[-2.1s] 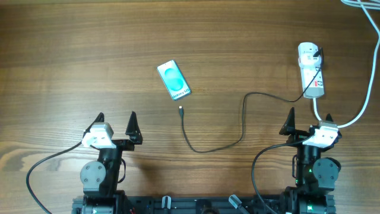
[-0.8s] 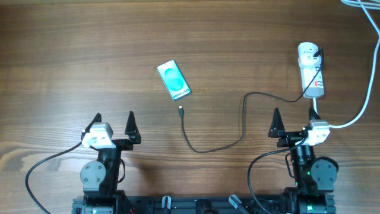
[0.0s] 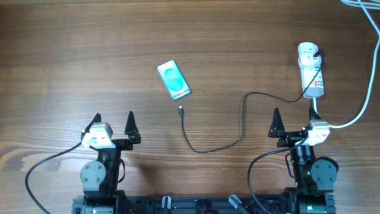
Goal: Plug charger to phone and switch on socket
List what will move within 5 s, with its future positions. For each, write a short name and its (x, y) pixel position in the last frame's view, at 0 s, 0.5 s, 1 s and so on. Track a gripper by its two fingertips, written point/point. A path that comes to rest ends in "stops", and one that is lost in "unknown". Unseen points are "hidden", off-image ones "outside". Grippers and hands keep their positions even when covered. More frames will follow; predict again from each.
robot's left gripper: (99, 114)/(130, 112) (99, 114)/(130, 112) (107, 108)/(137, 111) (114, 92)/(143, 92) (145, 63)/(176, 63) (160, 63)/(190, 64) (154, 66)/(183, 60) (156, 69)/(184, 59) (157, 79)/(184, 73) (159, 80)/(185, 73) (160, 84)/(185, 77)

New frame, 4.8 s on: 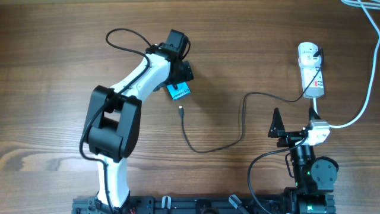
robot's left gripper: (160, 84)/(185, 77) (162, 83)/(186, 75) (162, 84)/(187, 77) (162, 86)/(184, 79) (161, 87)/(183, 81) (161, 86)/(182, 80) (161, 85)/(182, 80) (161, 85)/(182, 81) (160, 88)/(180, 84) stops

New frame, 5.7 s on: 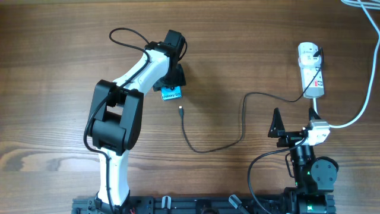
phone with turquoise screen: (169, 81) (170, 82) (175, 81) (181, 77) (178, 76) (177, 77) (177, 78) (178, 75) (178, 72) stops
robot's left gripper: (162, 87)/(178, 84) (161, 90)/(178, 88) (167, 87)/(184, 84) (181, 83)/(197, 75) (179, 86)/(192, 74) (179, 92)/(192, 78) (179, 90)/(192, 77) (180, 88)/(193, 74) (179, 84)/(192, 70) stops
robot's right gripper: (277, 109)/(309, 108) (277, 109)/(309, 108) (277, 109)/(309, 108) (277, 109)/(309, 108) (277, 109)/(309, 108) (277, 109)/(309, 108) (278, 107)/(284, 112) (266, 112)/(267, 117) (249, 105)/(260, 112) (206, 100)/(225, 103) (180, 78)/(201, 82)

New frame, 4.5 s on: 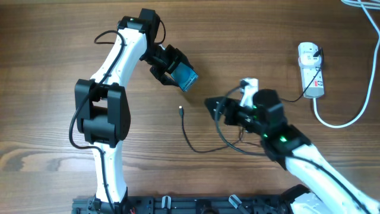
phone with turquoise screen: (178, 71) (178, 71) (178, 71) (178, 71) (178, 71) (177, 71) (179, 71) (184, 74) (189, 76) (202, 70) (229, 49)
robot's left gripper: (180, 83)/(191, 69) (180, 83)/(191, 69) (180, 83)/(191, 69) (180, 83)/(191, 69) (180, 83)/(191, 69) (179, 83)/(191, 69) (180, 82)/(192, 69) (180, 82)/(193, 69) (177, 86)/(196, 65) (169, 80)/(191, 61) (155, 73)/(177, 56)
robot's right gripper: (206, 100)/(225, 103) (180, 78)/(201, 82) (181, 78)/(199, 82) (184, 81)/(192, 84) (185, 82)/(191, 84) (184, 81)/(189, 83) (186, 83)/(189, 85) (187, 84)/(188, 84) (188, 83)/(189, 84) (208, 78)/(209, 78) (234, 59)/(235, 60)

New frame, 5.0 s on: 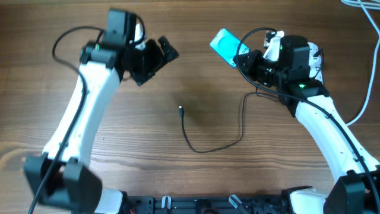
phone with turquoise screen: (229, 49) (216, 49) (197, 57) (183, 64) (175, 69) (172, 70) (170, 70) (169, 69) (169, 68) (172, 63) (176, 58)
robot's left gripper: (155, 73)/(177, 56) (169, 80)/(178, 65) (176, 77)/(182, 61) (174, 75)/(178, 57) (174, 69)/(176, 53) (174, 68)/(175, 54) (173, 67)/(174, 60) (174, 65)/(174, 63) (174, 64)/(174, 63) (171, 68)/(171, 68) (177, 59)/(177, 58)
robot's right gripper: (234, 59)/(235, 60) (226, 61)/(226, 61) (204, 69)/(204, 69) (188, 78)/(188, 79) (185, 80)/(185, 80) (180, 83)/(180, 84) (179, 83)/(179, 84) (179, 82)/(179, 83) (177, 80)/(179, 90) (195, 72)/(196, 83) (212, 74)/(215, 85)

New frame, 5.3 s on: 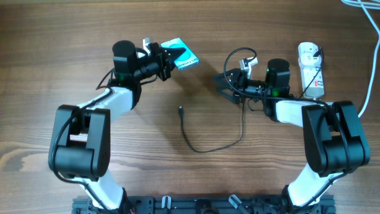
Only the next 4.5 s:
phone with turquoise screen: (179, 54) (180, 57) (181, 58) (179, 58) (171, 55) stops
robot's left gripper: (185, 51)/(185, 51) (190, 55)/(190, 55) (191, 56)/(191, 56) (190, 56)/(190, 55) (179, 52)/(179, 51) stops
robot's right gripper: (214, 79)/(217, 89) (216, 89)/(224, 99) (220, 97)/(236, 102) (204, 113)/(224, 110) (185, 122)/(207, 110) (183, 124)/(203, 112) (180, 127)/(193, 117) (179, 125)/(189, 117) (180, 123)/(187, 117) (185, 119)/(185, 119)

